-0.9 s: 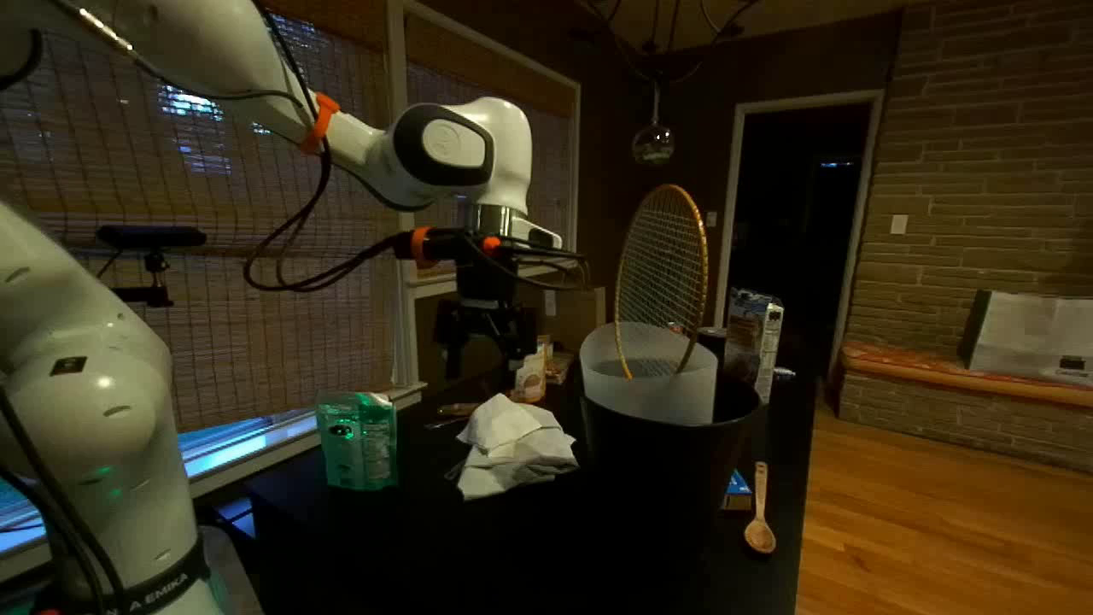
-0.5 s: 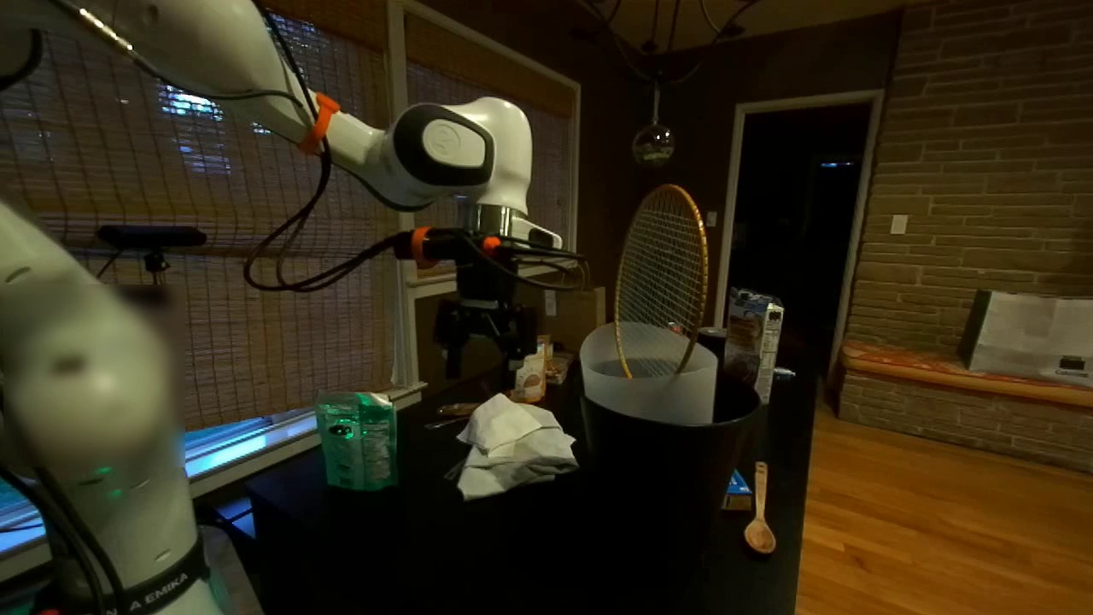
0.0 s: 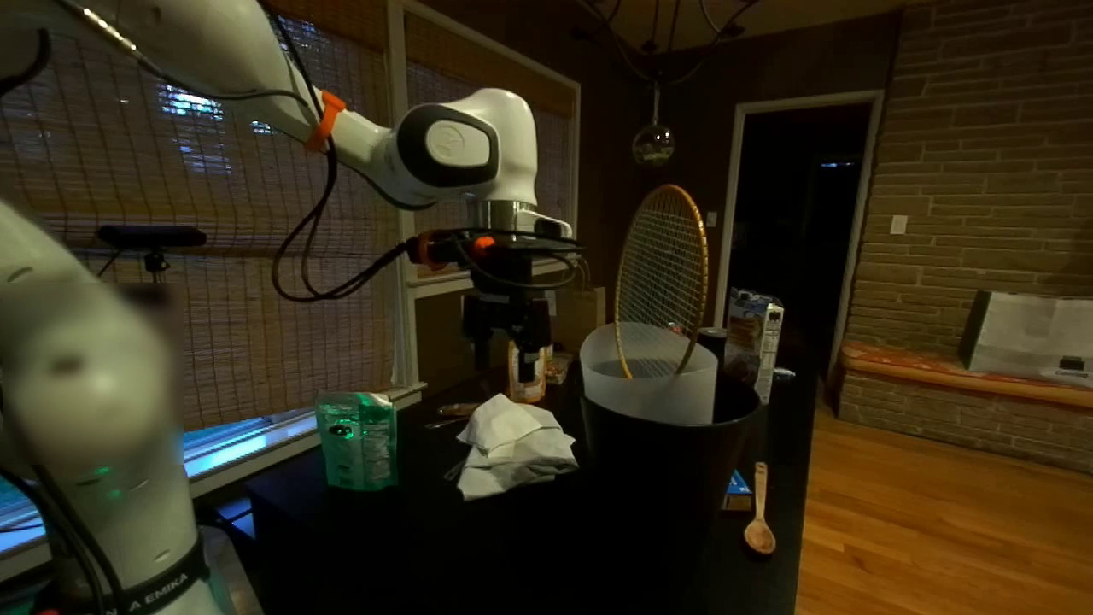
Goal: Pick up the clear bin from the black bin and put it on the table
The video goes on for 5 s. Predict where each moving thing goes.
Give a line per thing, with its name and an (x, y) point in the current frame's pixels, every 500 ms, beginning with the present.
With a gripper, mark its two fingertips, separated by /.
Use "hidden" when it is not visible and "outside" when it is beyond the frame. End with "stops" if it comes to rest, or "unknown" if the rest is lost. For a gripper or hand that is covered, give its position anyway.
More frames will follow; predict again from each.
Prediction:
clear plastic bin: (646, 427) (646, 427) (646, 427) (646, 427) (646, 427) (646, 427) (646, 427) (646, 427) (630, 429) (671, 337) (712, 246)
orange badminton racket: (659, 318) (659, 318) (659, 318) (659, 318) (659, 318) (659, 318) (659, 318) (658, 318) (635, 318) (664, 215) (694, 113)
gripper: (528, 381)/(488, 371) (555, 366)/(524, 350) (553, 367)/(531, 349) (582, 355)/(573, 340) (611, 385)/(622, 364) (613, 382)/(633, 357) (614, 408)/(627, 389) (620, 408)/(623, 403) (630, 393)/(630, 392) (648, 295)/(649, 294) (663, 154)/(663, 153)

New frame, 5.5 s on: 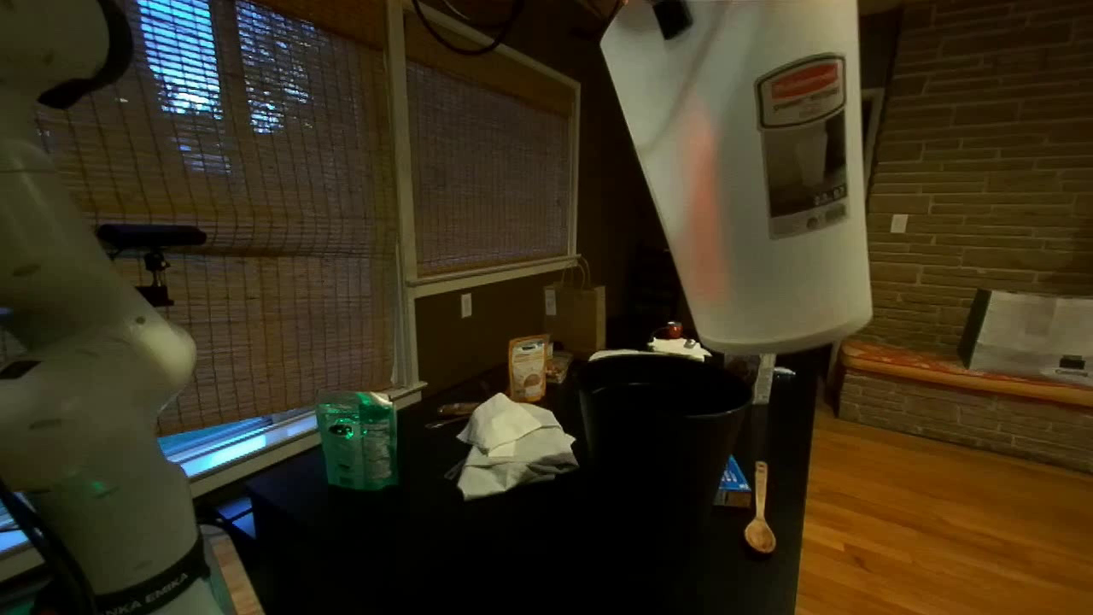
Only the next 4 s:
clear plastic bin: (750, 161) (769, 351) (734, 508) (701, 519) (685, 469) (701, 492) (698, 510) (695, 528) (693, 538)
orange badminton racket: (721, 17) (759, 113) (756, 279) (728, 347) (701, 325) (721, 328) (716, 347) (710, 365) (707, 376)
black bin: (658, 456) (658, 456) (658, 456) (654, 454) (638, 445) (625, 439) stops
gripper: (685, 28)/(688, 28) (675, 195)/(680, 194) (628, 451)/(632, 450) (639, 450)/(642, 449) (640, 426)/(642, 425) (649, 437)/(651, 436) (654, 448)/(656, 447) (643, 477)/(646, 476) (636, 438)/(672, 419)

